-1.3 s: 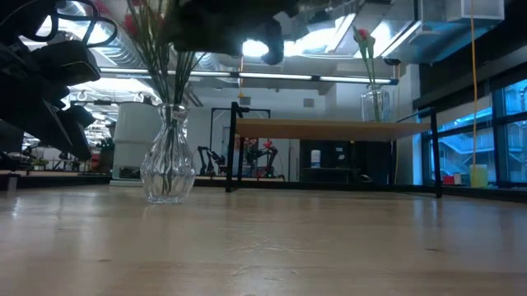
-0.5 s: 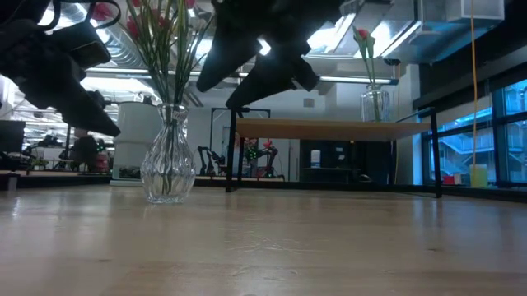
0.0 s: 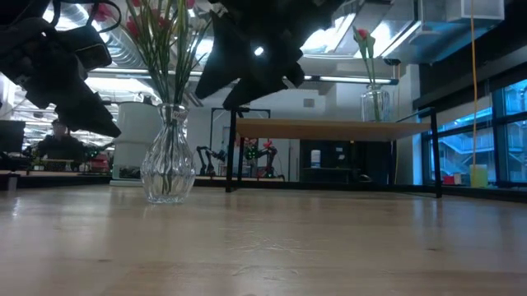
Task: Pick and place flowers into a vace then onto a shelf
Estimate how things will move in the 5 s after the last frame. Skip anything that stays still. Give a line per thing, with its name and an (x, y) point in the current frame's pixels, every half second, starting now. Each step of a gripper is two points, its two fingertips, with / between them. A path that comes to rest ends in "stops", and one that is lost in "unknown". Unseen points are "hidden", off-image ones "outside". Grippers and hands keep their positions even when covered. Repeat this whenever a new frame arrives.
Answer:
ribbed glass vase with flowers: (168, 154) (168, 154) (167, 154) (167, 154) (169, 153) (178, 148) (215, 128) (251, 108) (275, 97) (278, 97) (281, 98)
robot's right gripper: (199, 97)/(225, 109) (182, 85)/(208, 99) (161, 102)/(190, 114) (154, 107)/(184, 118) (153, 114)/(175, 122) (159, 90)/(175, 99) (261, 1)/(270, 11) (264, 62)/(273, 67) (268, 79)/(278, 82) (271, 82)/(284, 86) (272, 86)/(287, 90)

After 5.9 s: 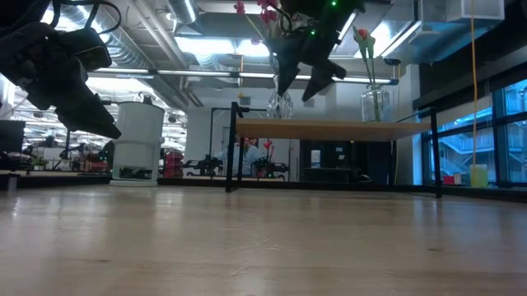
robot's left gripper: (118, 135)/(110, 123) (121, 131)/(114, 118) (156, 69)/(151, 45) (160, 60)/(156, 37) (170, 50)/(167, 29) (161, 70)/(158, 51) (156, 67)/(153, 49) (149, 63)/(146, 46) (148, 65)/(146, 48) (147, 67)/(147, 53) (147, 86)/(148, 74)
robot's right gripper: (280, 96)/(303, 101) (279, 31)/(290, 58) outside outside outside/(425, 7) outside/(425, 5) outside outside outside/(418, 34) (417, 36)/(405, 62) (405, 71)/(403, 90)

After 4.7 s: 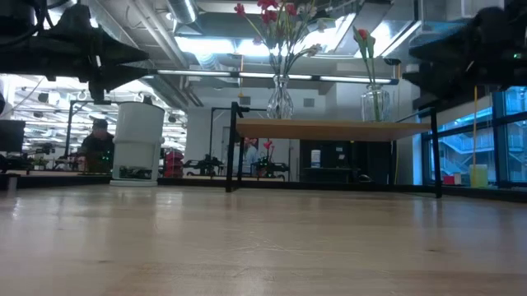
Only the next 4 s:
robot's left gripper: (147, 70)/(148, 56) (147, 89)/(148, 77) stops
robot's right gripper: (410, 51)/(403, 74) (404, 77)/(404, 95) stops

